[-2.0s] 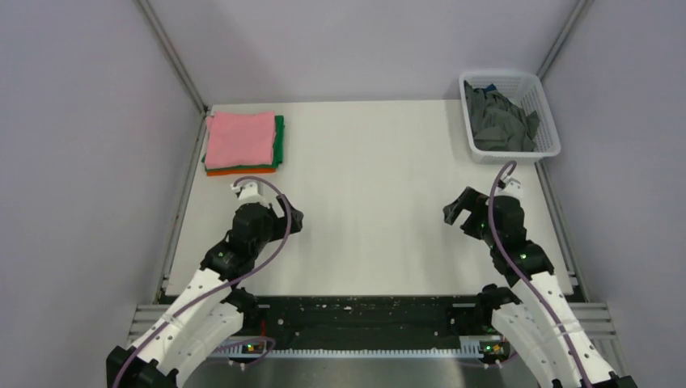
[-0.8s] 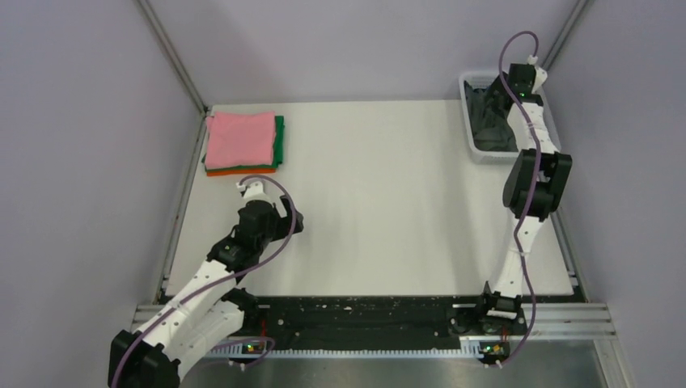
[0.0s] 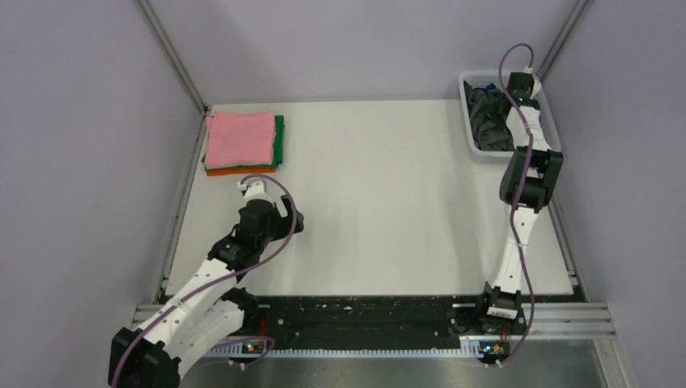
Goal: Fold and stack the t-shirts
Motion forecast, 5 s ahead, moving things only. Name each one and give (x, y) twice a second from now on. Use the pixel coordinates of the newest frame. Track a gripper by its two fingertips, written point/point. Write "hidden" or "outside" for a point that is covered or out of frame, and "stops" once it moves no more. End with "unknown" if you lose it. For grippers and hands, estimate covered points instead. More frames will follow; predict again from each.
dark grey t-shirt: (499, 120) (516, 67) (465, 66) (398, 165) (386, 209) (386, 209) (389, 209) (389, 210) (392, 202) (395, 190) (383, 215)
robot's left gripper: (274, 224)/(301, 216) (276, 224)/(303, 217) (276, 222)/(303, 215) (273, 219)/(300, 211) (287, 229)/(312, 220) (310, 234)/(329, 227) (327, 227)/(327, 227) (319, 230)/(319, 230) (305, 200)/(305, 200) (289, 167)/(289, 167) (289, 138)/(289, 138)
robot's right gripper: (491, 118)/(492, 119) (529, 33)/(530, 34) (480, 17)/(481, 17) (401, 113)/(403, 113) (426, 190)/(455, 195) (402, 179)/(426, 178) (359, 163)/(379, 151) (368, 172)/(369, 171) (418, 129)/(419, 129) (489, 108)/(490, 108) (481, 100)/(482, 100)

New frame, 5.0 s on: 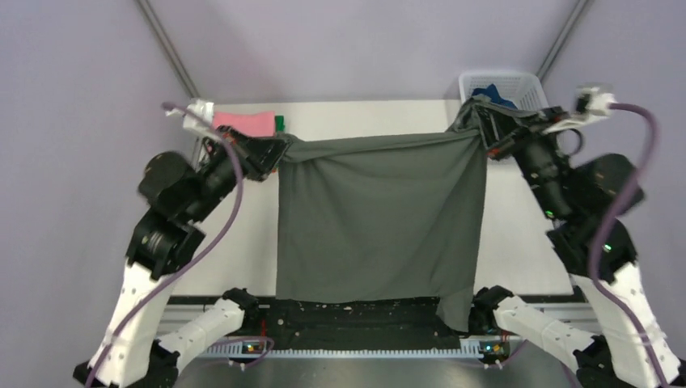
dark grey t-shirt: (382, 217) (368, 235) (368, 233) (368, 230) (368, 227) (368, 227) (368, 227) (371, 227) (372, 227) (374, 224) (378, 198)
robot's left gripper: (291, 135)/(291, 135) (281, 181)/(295, 175) (286, 176)/(312, 163) (300, 195)/(326, 186) (288, 158)/(312, 148) (301, 162)/(327, 153) (307, 187)/(333, 179) (301, 196)/(326, 187) (303, 190)/(329, 181) (306, 189)/(331, 181) (307, 167)/(331, 158)
robot's right gripper: (476, 100)/(477, 100) (390, 144)/(418, 144) (402, 153)/(433, 156) (415, 189)/(443, 194) (417, 195)/(444, 201) (427, 198)/(455, 207) (426, 217)/(450, 230) (451, 228)/(472, 248) (431, 189)/(458, 202) (418, 176)/(445, 183) (425, 143)/(450, 151)

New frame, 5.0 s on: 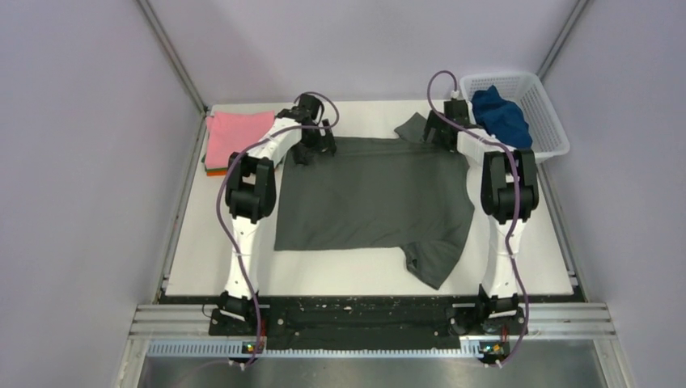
robot's left gripper: (307, 164)/(332, 155) (305, 169)/(332, 161) (263, 250)/(290, 235) (266, 250)/(279, 236) (275, 242)/(281, 236) (281, 239)/(281, 239) (277, 247)/(277, 247) (276, 247)/(276, 247) (275, 250)/(275, 250) (278, 256)/(278, 256) (284, 231)/(284, 231)
robot's right gripper: (424, 140)/(449, 148) (424, 134)/(451, 140) (436, 195)/(464, 203) (437, 202)/(464, 211) (436, 203)/(464, 212) (438, 210)/(466, 220) (419, 251)/(446, 255) (427, 279)/(445, 281) (441, 288)/(442, 288) (439, 287)/(439, 287) (438, 239)/(438, 239)

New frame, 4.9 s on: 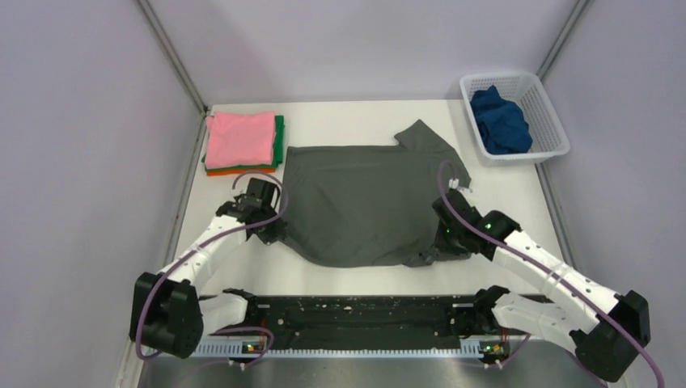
dark grey t-shirt: (378, 204) (377, 192) (377, 190) (377, 188) (377, 187) (377, 187) (377, 187) (377, 187) (377, 195) (377, 229) (375, 237)
robot's left gripper: (284, 235)/(284, 235) (280, 213)/(280, 213) (279, 206)/(279, 206) (269, 207)/(287, 191) (282, 209)/(304, 191) (284, 215)/(307, 198) (283, 214)/(306, 197) (306, 203)/(328, 189) (302, 207)/(324, 192) (300, 246)/(322, 230) (293, 257)/(317, 241)
robot's right gripper: (438, 245)/(438, 245) (444, 209)/(444, 209) (444, 196)/(445, 196) (426, 173)/(442, 176) (401, 196)/(426, 201) (392, 185)/(416, 190) (387, 164)/(412, 168) (407, 200)/(433, 206) (413, 213)/(439, 222) (420, 248)/(446, 260) (426, 253)/(452, 266)

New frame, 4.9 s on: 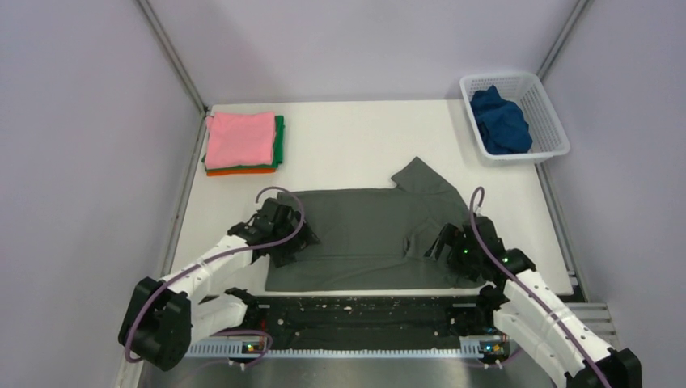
dark grey t-shirt: (375, 237) (375, 237) (375, 237) (375, 237) (375, 237) (375, 237) (375, 237) (375, 238) (375, 244) (375, 253) (375, 255)
robot's left gripper: (295, 258)/(318, 241) (270, 211)/(294, 195) (269, 199)/(283, 190) (283, 198)/(283, 197) (285, 201)/(285, 201) (286, 200)/(286, 200) (286, 200)/(286, 200) (287, 197)/(287, 197) (285, 212)/(285, 212) (284, 227)/(284, 227) (270, 253)/(283, 243)
robot's right gripper: (425, 255)/(451, 268) (426, 213)/(452, 224) (426, 214)/(453, 223) (428, 215)/(457, 224) (423, 192)/(452, 201) (405, 152)/(423, 155) (408, 163)/(418, 164) (421, 171)/(421, 171) (439, 194)/(440, 194) (451, 229)/(451, 229) (442, 265)/(453, 269)

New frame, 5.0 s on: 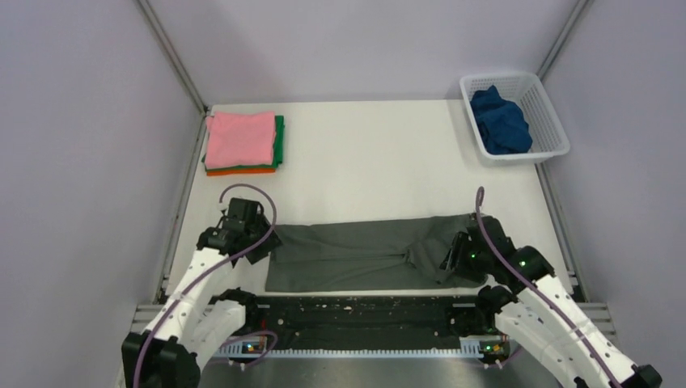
dark grey t-shirt: (375, 255) (375, 255) (374, 249) (367, 224) (373, 206) (374, 203) (374, 203) (374, 203) (376, 205) (377, 206) (376, 191)
robot's left gripper: (268, 253)/(282, 243) (280, 245)/(302, 227) (293, 259)/(317, 244) (315, 265)/(339, 251) (364, 266)/(391, 259) (369, 259)/(398, 256) (322, 269)/(350, 264) (340, 278)/(343, 278) (348, 285)/(348, 285) (356, 281)/(356, 281) (360, 218)/(360, 218)
robot's right gripper: (441, 267)/(454, 271) (416, 249)/(442, 258) (413, 245)/(437, 259) (405, 184)/(428, 196) (371, 144)/(393, 147) (363, 135)/(386, 135) (394, 207)/(420, 207) (397, 279)/(417, 279) (401, 288)/(402, 288) (405, 279)/(405, 279) (403, 222)/(403, 222)

